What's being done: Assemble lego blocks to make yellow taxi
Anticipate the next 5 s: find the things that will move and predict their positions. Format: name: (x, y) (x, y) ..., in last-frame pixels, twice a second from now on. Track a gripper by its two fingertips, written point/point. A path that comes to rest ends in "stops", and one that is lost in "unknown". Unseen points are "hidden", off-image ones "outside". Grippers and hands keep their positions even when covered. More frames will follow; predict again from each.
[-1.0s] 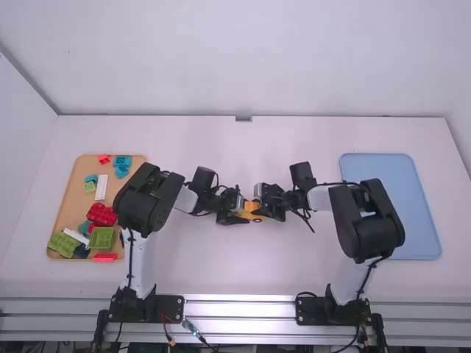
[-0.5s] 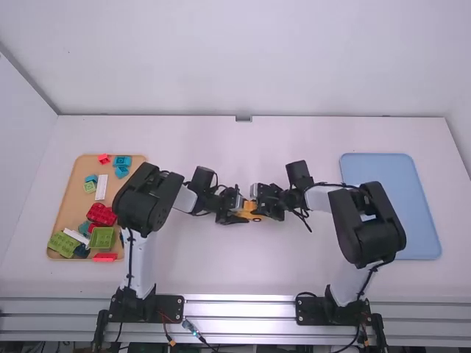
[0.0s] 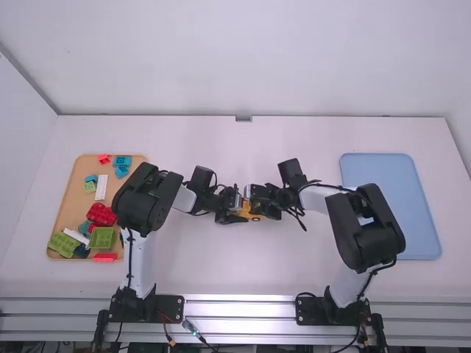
yellow toy taxi: (249, 210) (249, 210) (249, 210) (250, 210) (249, 210) (249, 210) (248, 210) (249, 209) (254, 202) (341, 176) (380, 196)
robot's left gripper: (250, 204)/(248, 220) (249, 204)/(248, 220) (249, 204)/(248, 220) (250, 204)/(249, 220) (247, 198)/(246, 224) (228, 169)/(236, 196) (205, 145)/(222, 171) (201, 151)/(221, 174) (200, 149)/(220, 172) (194, 140)/(216, 162) (187, 140)/(212, 159)
robot's right gripper: (250, 212)/(250, 204) (250, 212)/(250, 204) (248, 214)/(248, 204) (250, 215)/(249, 197) (261, 219)/(262, 192) (248, 226)/(252, 199) (246, 222)/(250, 196) (244, 220)/(247, 199) (250, 210)/(253, 196) (333, 179)/(348, 170) (372, 195)/(389, 195)

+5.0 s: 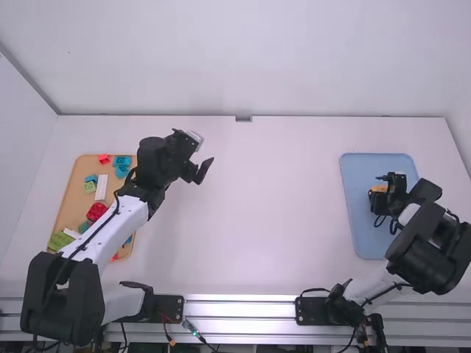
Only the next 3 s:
robot's left gripper: (187, 140)/(212, 159) (175, 143)/(203, 156) (161, 110)/(193, 123) (132, 132)/(158, 134) (139, 168)/(151, 168) (149, 193)/(150, 193) (153, 205)/(153, 205)
robot's right gripper: (372, 195)/(389, 195) (364, 179)/(397, 178) (350, 150)/(390, 140) (331, 173)/(357, 169) (333, 198)/(344, 198) (336, 203)/(339, 203) (338, 203)/(338, 203)

